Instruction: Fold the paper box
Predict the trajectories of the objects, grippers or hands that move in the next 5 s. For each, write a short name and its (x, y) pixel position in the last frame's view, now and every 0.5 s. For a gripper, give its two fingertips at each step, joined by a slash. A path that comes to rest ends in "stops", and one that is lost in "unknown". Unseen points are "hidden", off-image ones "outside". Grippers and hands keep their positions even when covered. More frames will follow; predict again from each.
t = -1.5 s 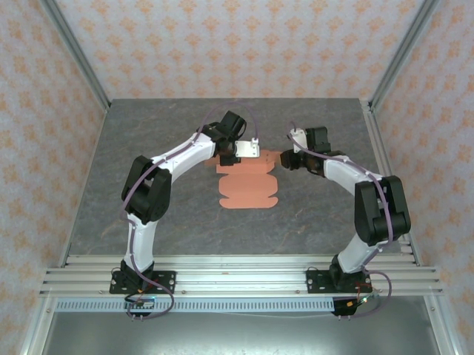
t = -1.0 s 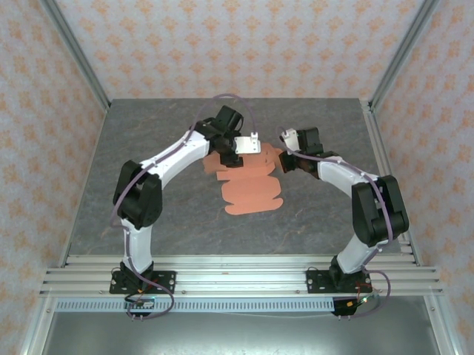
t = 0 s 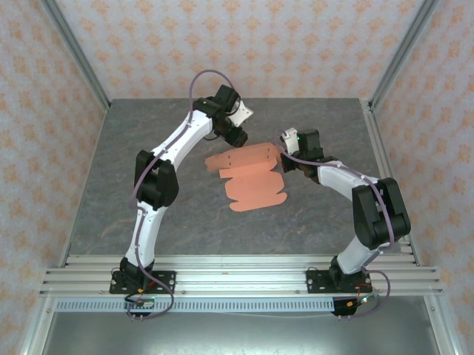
orange paper box blank: (250, 176) (253, 178) (255, 181) (257, 182) (258, 183) (259, 184) (260, 185) (261, 187) (260, 189) (262, 191) (264, 193)
robot's left gripper: (235, 137)/(242, 142) (238, 139)/(245, 144) (242, 144)/(248, 149) (244, 147)/(251, 152) (245, 145)/(253, 151) (247, 149)/(254, 154) (248, 155)/(256, 160) (250, 157)/(258, 164) (249, 162)/(258, 169) (250, 162)/(260, 173) (252, 163)/(262, 175)

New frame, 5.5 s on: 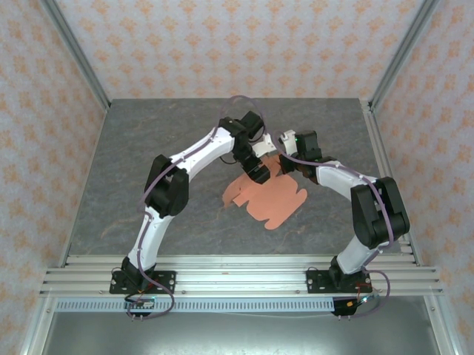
orange paper box blank: (267, 192) (265, 192) (261, 189) (253, 191) (250, 184) (247, 174) (246, 171) (246, 171) (246, 171) (240, 165) (236, 160)
robot's left gripper: (255, 168)/(265, 181) (250, 170)/(260, 183) (246, 167)/(252, 179) (246, 161)/(248, 168) (246, 155)/(248, 162) (245, 156)/(246, 163) (243, 154)/(244, 160) (242, 145)/(244, 152) (243, 143)/(245, 150) (241, 139)/(242, 146) (238, 144)/(239, 151)
robot's right gripper: (283, 157)/(283, 157) (283, 157)/(283, 157) (283, 158)/(283, 158) (282, 162)/(283, 161) (281, 162)/(283, 162) (300, 145)/(305, 145) (288, 142)/(296, 142) (284, 132)/(291, 131) (276, 144)/(281, 143) (275, 152)/(281, 151) (269, 153)/(275, 152)

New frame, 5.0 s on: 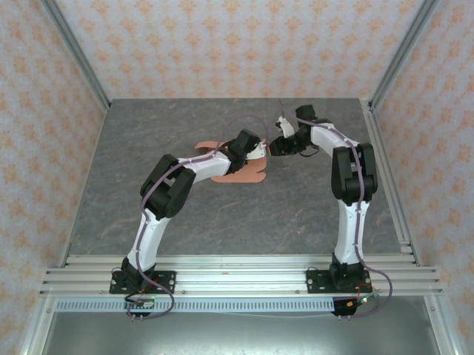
orange paper box blank: (236, 160) (236, 161) (235, 175) (235, 178) (236, 181) (235, 178) (235, 175) (234, 173) (236, 171) (240, 168) (241, 171)
robot's left gripper: (238, 144)/(239, 151) (239, 144)/(240, 150) (241, 148)/(242, 155) (242, 158)/(242, 164) (245, 157)/(244, 164) (247, 152)/(247, 159) (247, 150)/(247, 158) (247, 148)/(247, 156) (248, 148)/(248, 156) (249, 153)/(249, 161) (249, 155)/(248, 158)
robot's right gripper: (269, 153)/(275, 152) (274, 148)/(280, 147) (288, 144)/(294, 144) (279, 169)/(286, 170) (275, 167)/(283, 168) (272, 168)/(280, 169) (269, 168)/(276, 168) (266, 167)/(272, 167) (263, 172)/(270, 171) (261, 173)/(268, 171) (273, 168)/(281, 167)

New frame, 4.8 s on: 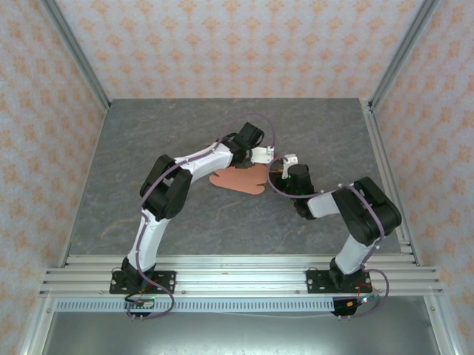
orange paper box blank: (241, 167) (239, 177) (238, 186) (236, 186) (235, 188) (234, 189) (234, 189) (237, 195) (241, 199) stops
robot's left gripper: (250, 153)/(250, 158) (245, 163)/(245, 166) (247, 163)/(247, 166) (246, 165)/(245, 170) (248, 165)/(247, 180) (243, 132)/(249, 153) (232, 149)/(241, 160) (235, 154)/(243, 164) (234, 161)/(243, 172) (234, 163)/(244, 175) (233, 167)/(244, 178)
robot's right gripper: (271, 172)/(278, 171) (281, 169)/(291, 167) (278, 183)/(287, 181) (273, 173)/(278, 172) (273, 170)/(273, 170) stops

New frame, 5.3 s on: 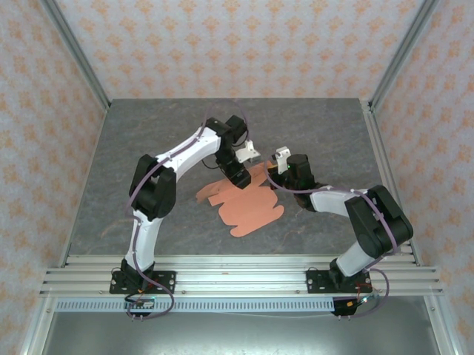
orange paper box blank: (243, 200) (243, 199) (242, 198) (241, 198) (239, 198) (237, 196) (239, 194) (246, 192) (249, 193) (252, 192) (253, 192)
robot's left gripper: (236, 177)/(245, 186) (228, 162)/(244, 180) (185, 190)/(207, 197) (190, 186)/(209, 191) (201, 189)/(203, 190) (202, 184)/(202, 184) (204, 180)/(204, 180) (212, 180)/(212, 180) (215, 179)/(215, 179) stops
robot's right gripper: (270, 168)/(270, 168) (270, 168)/(270, 168) (270, 168)/(270, 168) (270, 168)/(270, 168) (267, 170)/(267, 170) (266, 171)/(266, 171) (266, 173)/(266, 173) (259, 174)/(259, 174) (268, 179)/(270, 179) (277, 165)/(291, 165) (285, 150)/(297, 153)

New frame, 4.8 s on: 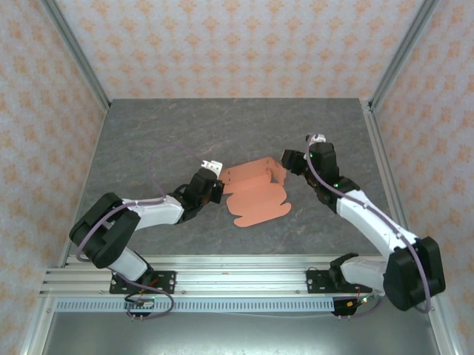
robot's left gripper: (217, 181)/(218, 181) (217, 181)/(218, 181) (217, 181)/(218, 181) (216, 180)/(219, 181) (208, 177)/(230, 187) (214, 154)/(239, 165) (221, 164)/(242, 174) (225, 160)/(244, 168) (226, 159)/(244, 167) stops
robot's right gripper: (287, 153)/(300, 156) (275, 149)/(290, 152) (264, 156)/(282, 158) (263, 161)/(280, 163) (263, 161)/(278, 162) (263, 161)/(278, 162) (263, 162)/(279, 163) (263, 163)/(279, 163) (264, 163)/(280, 164) (267, 165)/(283, 166) (275, 171)/(291, 174)

